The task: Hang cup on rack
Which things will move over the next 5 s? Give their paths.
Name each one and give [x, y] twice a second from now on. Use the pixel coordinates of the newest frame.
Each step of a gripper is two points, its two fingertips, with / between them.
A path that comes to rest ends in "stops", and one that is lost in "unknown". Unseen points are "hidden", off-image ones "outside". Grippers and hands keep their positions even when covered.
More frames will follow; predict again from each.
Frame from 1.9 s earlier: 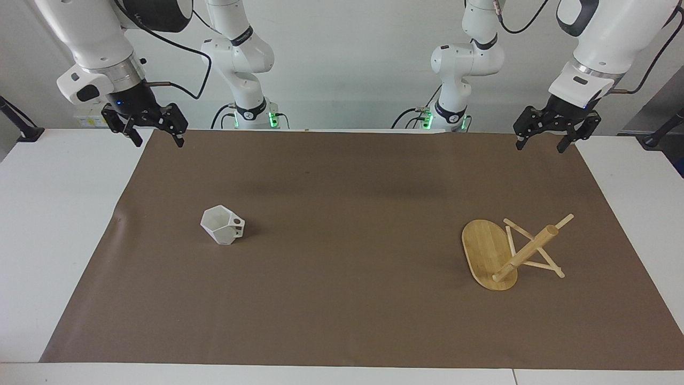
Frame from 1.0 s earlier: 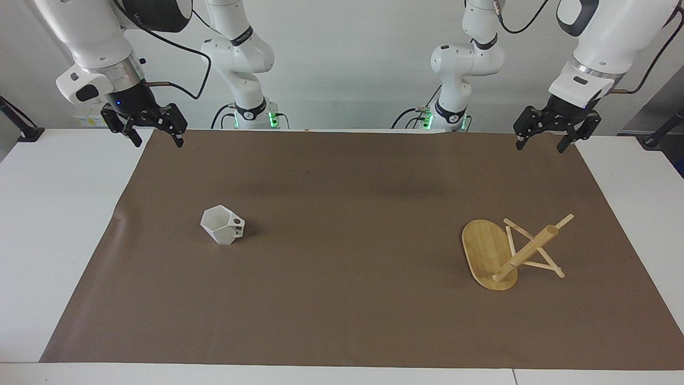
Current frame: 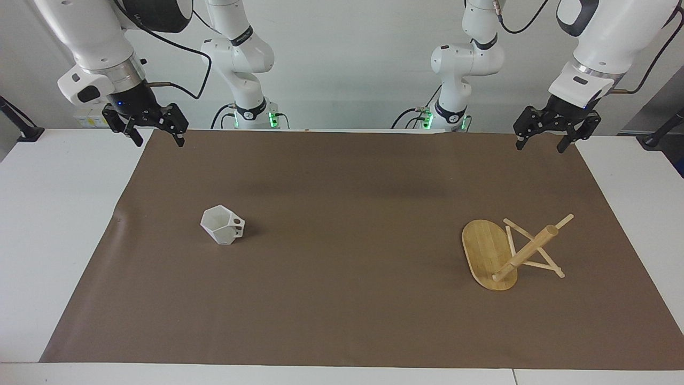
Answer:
robot's right gripper: [142, 144]/[180, 144] [142, 144]/[180, 144] [142, 144]/[180, 144] [142, 144]/[180, 144] [142, 144]/[180, 144] [142, 144]/[180, 144] [142, 144]/[180, 144] [142, 144]/[181, 144] [141, 153]/[181, 154] [155, 176]/[193, 176] [172, 208]/[207, 208]

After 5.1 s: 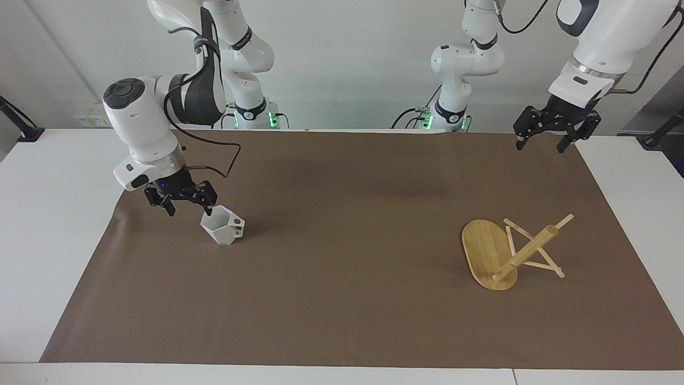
white hexagonal cup: [222, 225] [222, 225] [222, 225] [222, 225] [222, 225] [223, 226] [225, 227] [228, 226] [248, 212] [276, 189] [320, 165]
robot's left gripper: [521, 147]/[559, 149] [521, 147]/[559, 149] [521, 147]/[559, 149] [521, 147]/[559, 149] [521, 147]/[559, 149] [521, 147]/[559, 149] [521, 147]/[559, 149] [521, 147]/[559, 149] [521, 147]/[559, 149] [519, 147]/[558, 149] [515, 150]/[546, 143]
robot's right gripper: [174, 214]/[209, 214] [183, 222]/[215, 222] [190, 222]/[220, 224] [189, 224]/[217, 226] [190, 225]/[217, 227] [200, 227]/[212, 228] [206, 227]/[208, 228] [209, 226]/[211, 227] [226, 215]/[228, 215] [253, 192]/[256, 191] [299, 170]/[302, 169]

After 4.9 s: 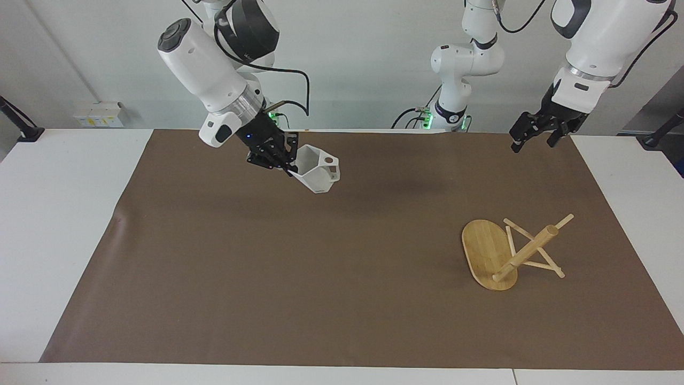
white hexagonal cup: [315, 169] [352, 140] [367, 133] [381, 132] [397, 134] [407, 138] stops
robot's left gripper: [517, 149]/[550, 144] [485, 141]/[510, 128] [468, 139]/[476, 118] [471, 147]/[463, 118] [464, 156]/[453, 124] [456, 154]/[445, 121] [442, 161]/[430, 131] [428, 165]/[418, 135] [423, 162]/[413, 132] [416, 161]/[408, 132] [412, 159]/[406, 138]
robot's right gripper: [294, 173]/[297, 172] [329, 148]/[331, 147] [342, 143]/[345, 141] [358, 141]/[360, 139] [374, 144]/[376, 142] [383, 148]/[385, 146] stops

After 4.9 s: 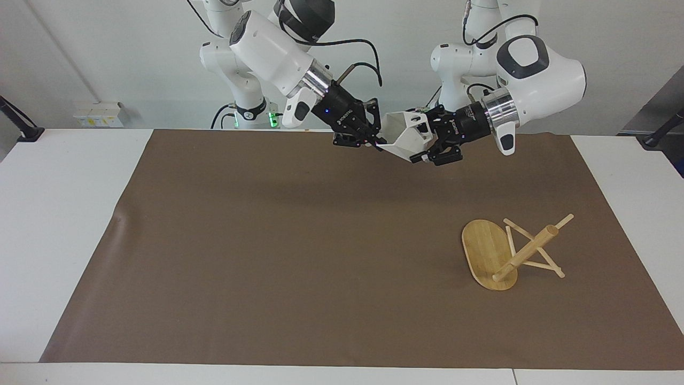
white hexagonal cup: [405, 136] [406, 136] [410, 141] [427, 156] [447, 181] [463, 206] [472, 219] [477, 228] [478, 230] [479, 231] [484, 231]
robot's left gripper: [412, 159]/[406, 138] [412, 159]/[406, 138] [417, 163]/[411, 141] [440, 174]/[431, 152] [467, 195]/[452, 174] [479, 211]/[459, 193] [486, 221]/[465, 205] [487, 229]/[465, 215] stops
robot's right gripper: [383, 148]/[385, 146] [384, 148]/[386, 146] [378, 152]/[389, 143] [373, 154]/[393, 138] [365, 155]/[395, 133] [361, 158]/[391, 136] [347, 167]/[379, 144] [325, 176]/[356, 151] [292, 172]/[322, 147] [262, 170]/[292, 143] [233, 165]/[265, 140]

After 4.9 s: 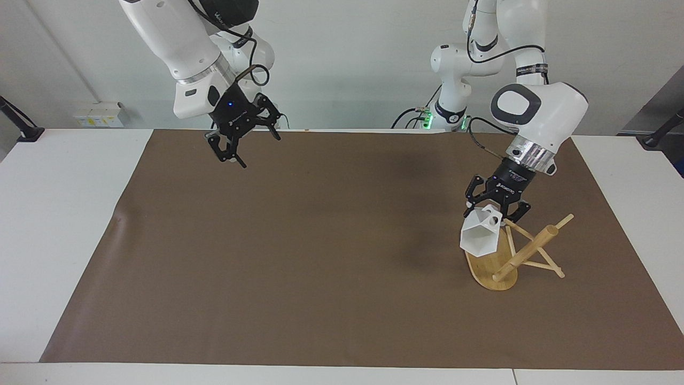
white hexagonal cup: [481, 231] [492, 232] [498, 234] [504, 236] [506, 239] [509, 242] stops
robot's left gripper: [491, 231]/[468, 218] [499, 231]/[476, 219] [505, 232]/[481, 220] [508, 234]/[484, 223] [509, 236]/[485, 227] [510, 238]/[487, 230] [517, 237]/[486, 228] [530, 233]/[496, 222] [552, 215]/[515, 201] [558, 207]/[525, 187] [560, 202]/[540, 180]
robot's right gripper: [245, 165]/[276, 140] [191, 165]/[228, 145] [147, 164]/[189, 148] [99, 169]/[148, 159] [110, 167]/[155, 165] [123, 157]/[164, 157] [126, 155]/[166, 156] [126, 153]/[166, 154] [122, 152]/[161, 154] stops

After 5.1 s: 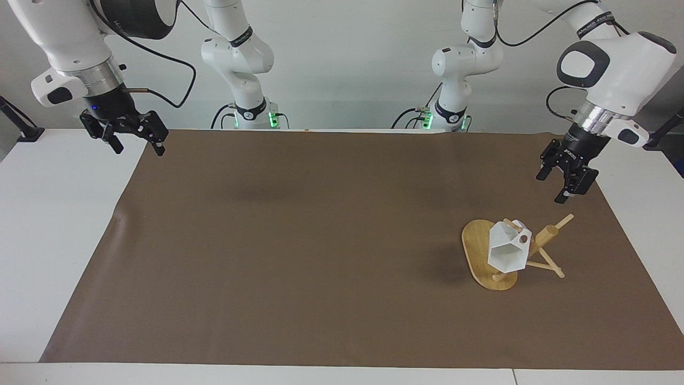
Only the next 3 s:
robot's left gripper: [560, 200]/[544, 179] [554, 192]/[551, 172] [552, 173]/[571, 160] [538, 153]/[572, 147] [520, 151]/[557, 148] [514, 147]/[551, 146] [514, 144]/[550, 143]

